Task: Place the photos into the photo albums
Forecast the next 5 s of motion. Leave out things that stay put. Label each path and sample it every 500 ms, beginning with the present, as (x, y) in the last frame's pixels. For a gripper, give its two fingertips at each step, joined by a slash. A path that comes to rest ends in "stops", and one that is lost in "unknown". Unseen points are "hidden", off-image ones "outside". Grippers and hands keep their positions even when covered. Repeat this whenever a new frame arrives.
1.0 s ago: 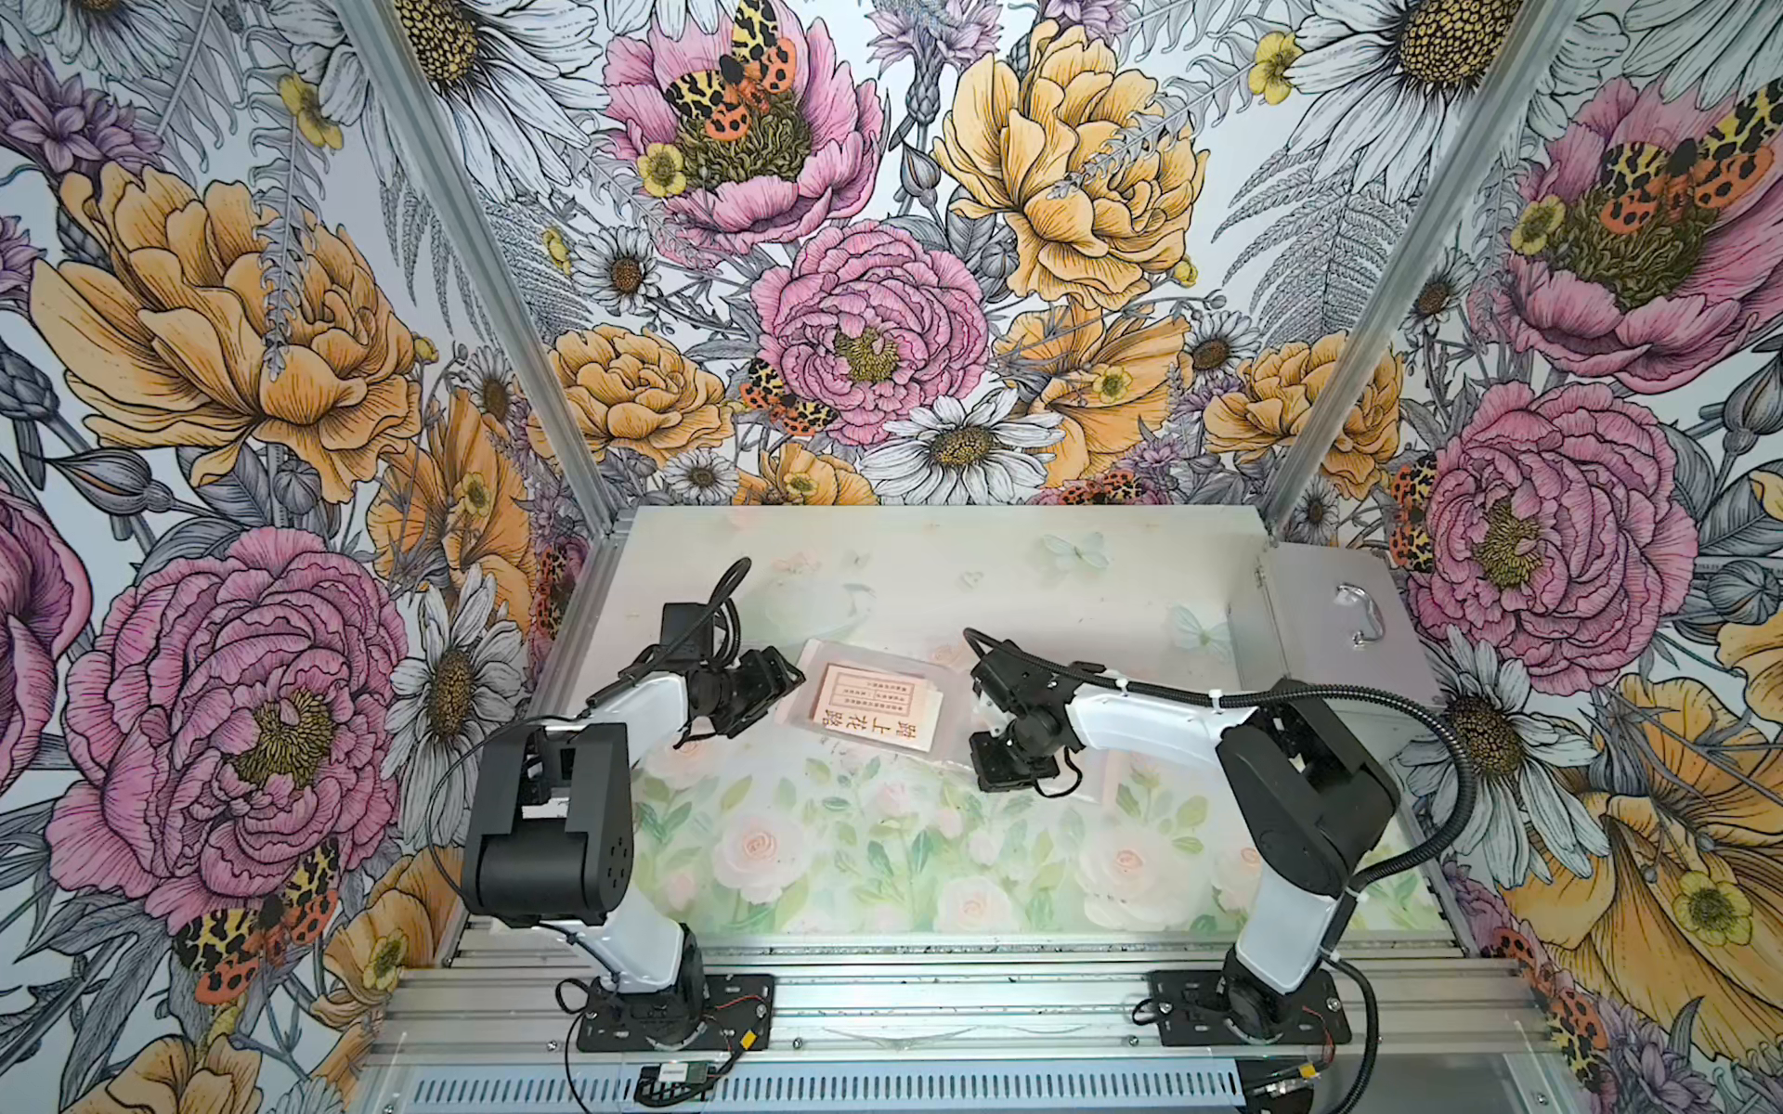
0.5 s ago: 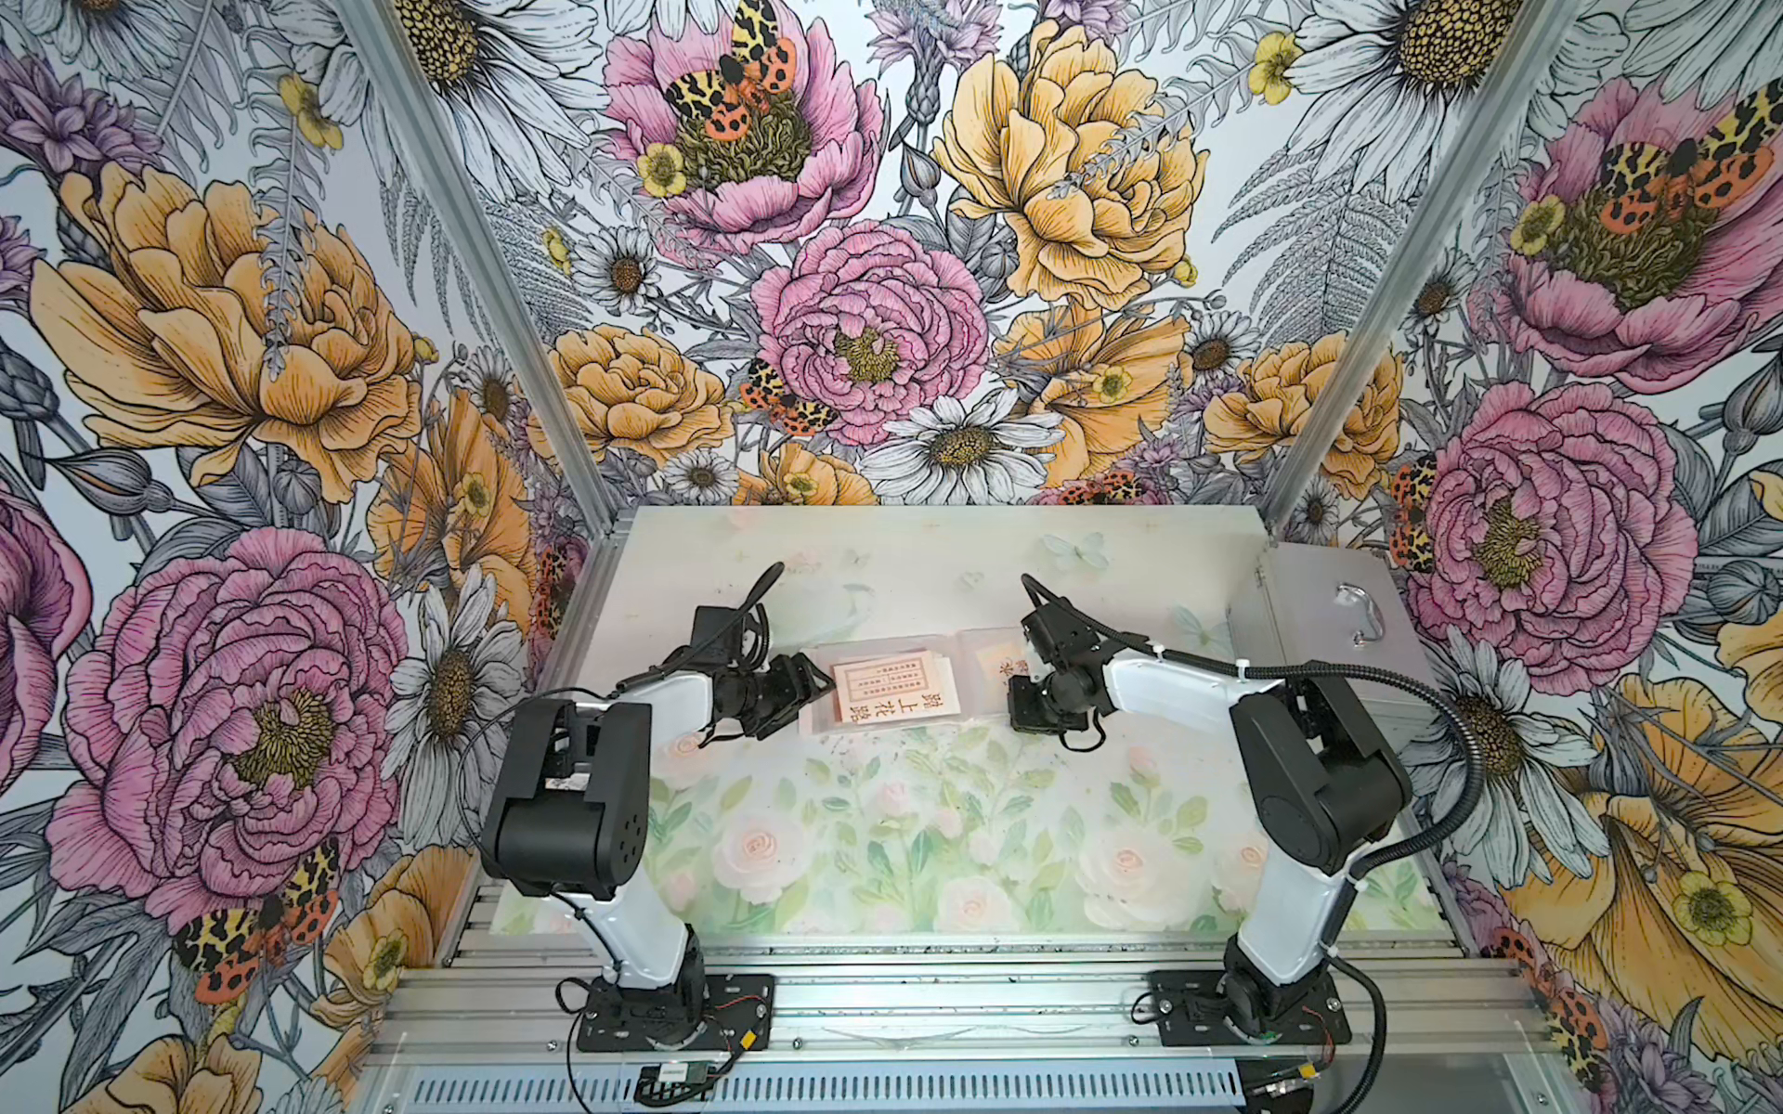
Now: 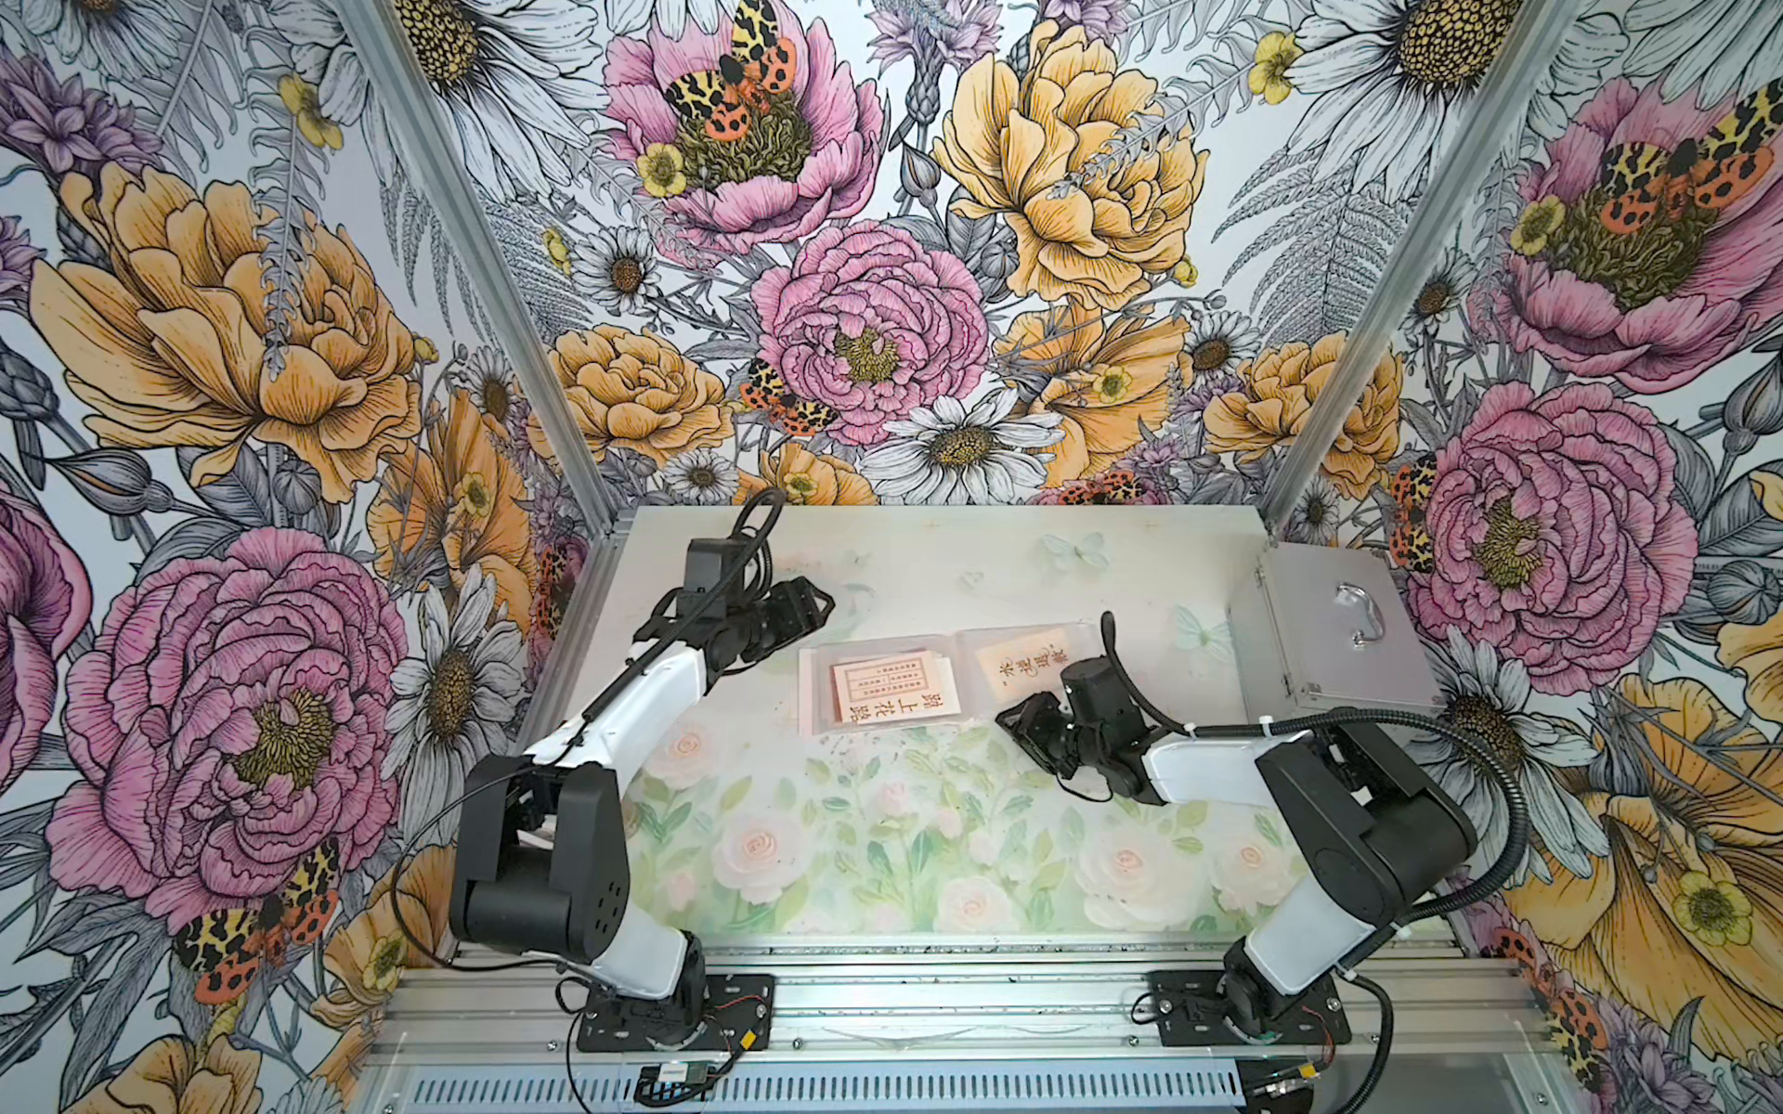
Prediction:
pink photo album: (953, 677) (953, 677) (953, 671) (949, 660) (944, 646) (913, 653) (879, 673) stops
robot's left gripper: (796, 625)/(833, 604) (873, 652)/(910, 639) (874, 679)/(907, 667) (865, 675)/(893, 663) (861, 673)/(889, 661) (858, 666)/(885, 655) (745, 678)/(772, 649) (675, 659)/(709, 625) (652, 678)/(698, 637) (635, 672)/(693, 640) (651, 674)/(717, 658)
robot's right gripper: (998, 719)/(1015, 737) (1001, 712)/(1006, 736) (989, 679)/(990, 701) (1013, 654)/(1013, 670) (1005, 648)/(1006, 650) (974, 647)/(977, 646) (914, 725)/(930, 707) (927, 710)/(958, 683) (1074, 617)/(1119, 611) (1205, 658)/(1257, 676) (1220, 671)/(1270, 689)

